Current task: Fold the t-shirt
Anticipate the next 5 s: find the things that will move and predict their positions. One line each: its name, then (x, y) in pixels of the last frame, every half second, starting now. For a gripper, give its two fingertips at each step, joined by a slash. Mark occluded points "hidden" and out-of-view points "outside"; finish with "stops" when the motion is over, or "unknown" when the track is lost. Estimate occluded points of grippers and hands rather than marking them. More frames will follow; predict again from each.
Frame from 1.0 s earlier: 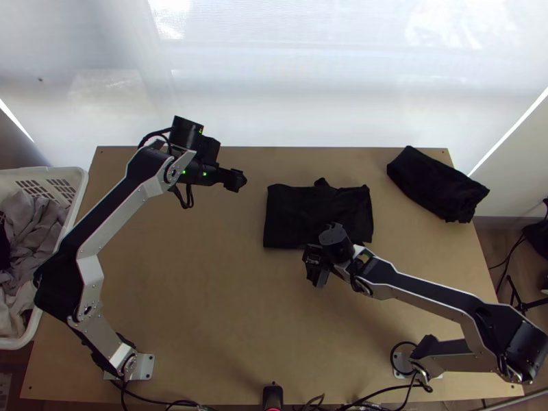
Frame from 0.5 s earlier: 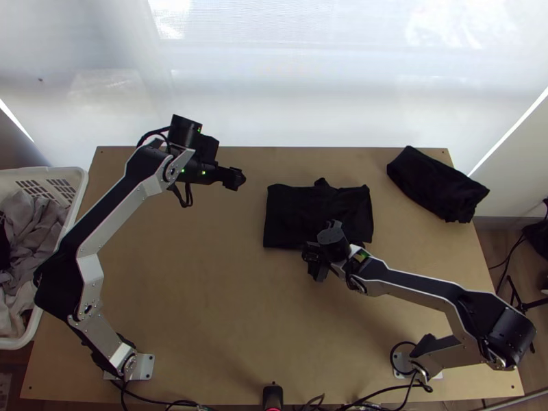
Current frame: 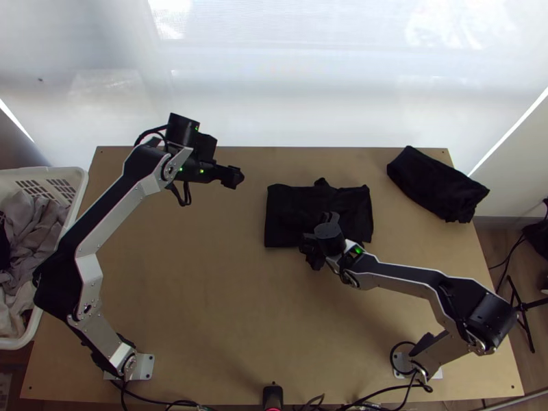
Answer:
folded black t-shirt: (318, 216) (319, 215) (319, 213) (376, 189) (430, 171) (467, 174) (504, 177) (470, 171) (449, 174) (444, 176) (443, 176)
robot's left gripper: (221, 174)/(245, 181) (220, 174)/(245, 181) (220, 173)/(245, 180) (219, 171)/(243, 179) (216, 173)/(241, 181) (210, 172)/(235, 179) (201, 171)/(227, 178) (195, 170)/(221, 176) (185, 171)/(210, 176) stops
robot's right gripper: (308, 241)/(316, 214) (309, 228)/(314, 213) (311, 209)/(312, 206) (351, 169)/(354, 167) (449, 152)/(453, 151) (497, 154)/(502, 153) (538, 153)/(542, 153) (480, 154)/(484, 154) (434, 154)/(437, 154) (416, 163)/(445, 161) (435, 128)/(468, 132)

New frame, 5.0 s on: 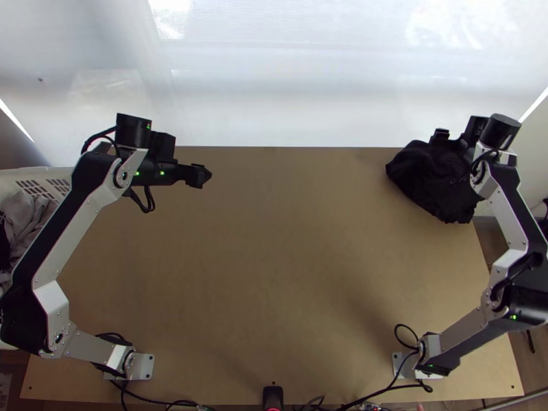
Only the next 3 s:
robot's left gripper: (187, 173)/(212, 178) (182, 175)/(208, 179) (174, 167)/(201, 172) (132, 154)/(167, 160) (98, 198)/(137, 204) (85, 241)/(125, 244) (105, 250)/(139, 249)
robot's right gripper: (435, 128)/(468, 132) (407, 165)/(434, 168) (413, 152)/(442, 155) (391, 130)/(428, 124) (360, 206)/(394, 191) (391, 246)/(429, 238) (397, 250)/(433, 249)

